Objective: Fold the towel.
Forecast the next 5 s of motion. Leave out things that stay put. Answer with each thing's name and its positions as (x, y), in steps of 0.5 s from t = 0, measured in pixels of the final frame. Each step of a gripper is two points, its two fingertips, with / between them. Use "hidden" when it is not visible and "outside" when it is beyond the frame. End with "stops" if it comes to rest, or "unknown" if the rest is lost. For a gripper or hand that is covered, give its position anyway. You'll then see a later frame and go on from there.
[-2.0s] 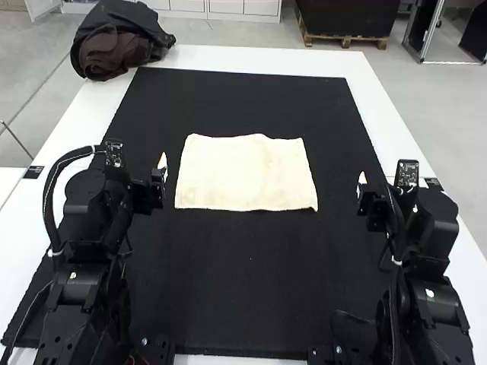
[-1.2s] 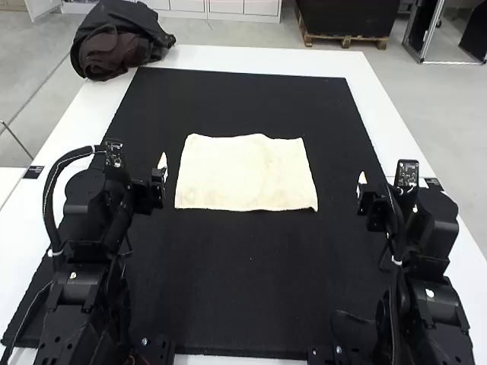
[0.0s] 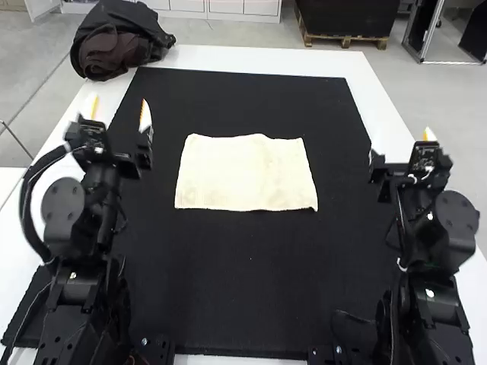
robot's left gripper: (99, 100)/(144, 105) outside (126, 65)/(161, 66) (147, 129)/(176, 130) (159, 139)/(186, 139) (164, 140)/(190, 141) (169, 136)/(194, 138) (172, 138)/(196, 141) (173, 144)/(196, 148) (183, 144)/(189, 145) (186, 141)/(186, 141)
robot's right gripper: (381, 131)/(428, 127) (406, 46)/(462, 42) (359, 90)/(392, 93) (337, 131)/(364, 133) (321, 141)/(346, 141) (311, 140)/(335, 137) (297, 138)/(319, 134) (293, 144)/(315, 140) (293, 151)/(314, 146) (298, 149)/(301, 148) (300, 148)/(300, 148)

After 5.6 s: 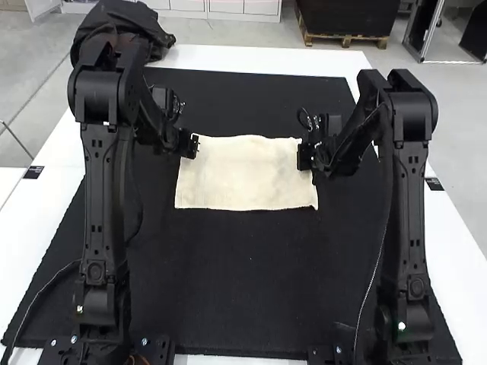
cream towel: (246, 173) (246, 173) (246, 172) (246, 170) (246, 168) (245, 172) (244, 179) (244, 185) (245, 191) stops
robot's left gripper: (175, 140)/(198, 144) (190, 145)/(190, 146) (190, 138)/(190, 138) (187, 137)/(187, 137) (184, 129)/(184, 129) (182, 136)/(182, 136) (178, 149)/(178, 149) (177, 165)/(177, 165) (176, 184)/(178, 184) (150, 183)/(179, 185) (150, 188)/(178, 189)
robot's right gripper: (300, 148)/(300, 148) (300, 148)/(300, 148) (303, 150)/(303, 150) (306, 140)/(306, 140) (308, 134)/(308, 134) (309, 144)/(309, 144) (311, 160)/(311, 160) (314, 182)/(314, 182) (311, 194)/(311, 194) (301, 198)/(316, 194) (303, 193)/(319, 189)

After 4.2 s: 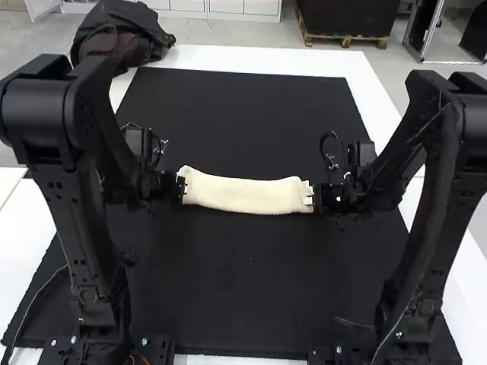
robot's left gripper: (160, 181)/(186, 185) (150, 185)/(178, 186) (149, 185)/(178, 186) (148, 174)/(177, 175) (144, 166)/(174, 167) (144, 167)/(174, 167) (141, 131)/(171, 130) stops
robot's right gripper: (306, 198)/(315, 196) (300, 197)/(316, 193) (303, 192)/(320, 188) (301, 193)/(321, 188) (300, 194)/(321, 188) (300, 194)/(321, 188) (308, 173)/(331, 171) (310, 162)/(334, 161) (306, 182)/(329, 182) (298, 184)/(320, 182) (314, 183)/(314, 183)

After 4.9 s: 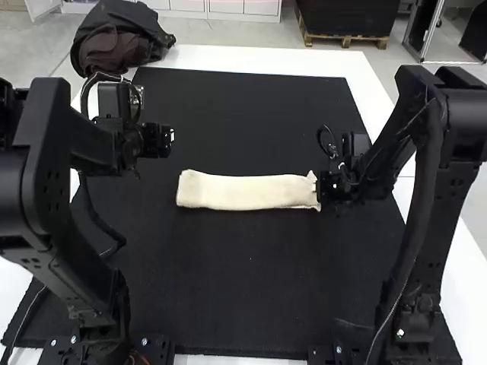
cream towel: (248, 191) (247, 189) (245, 188) (233, 187) (224, 188) (216, 187) (213, 188) (211, 190) stops
robot's left gripper: (141, 132)/(171, 131) (133, 132)/(165, 130) (133, 133)/(164, 130) (135, 143)/(165, 141) (135, 150)/(166, 147) (135, 155)/(166, 152) (135, 155)/(166, 152) stops
robot's right gripper: (312, 184)/(317, 184) (314, 179)/(314, 179) (297, 159)/(297, 159) (255, 154)/(255, 154) (224, 157)/(224, 157) (206, 157)/(206, 157) (197, 159)/(197, 159) (189, 158)/(198, 154) (208, 148)/(208, 148) (200, 158)/(200, 158) (198, 170)/(198, 170)

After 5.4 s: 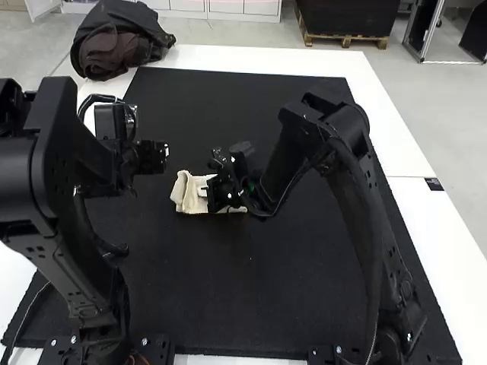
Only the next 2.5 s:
robot's left gripper: (135, 149)/(165, 146) (133, 131)/(164, 127) (157, 31)/(191, 30) outside outside (94, 85)/(141, 85)
robot's right gripper: (197, 187)/(197, 187) (205, 142)/(205, 142) outside outside outside (392, 82)/(434, 78)

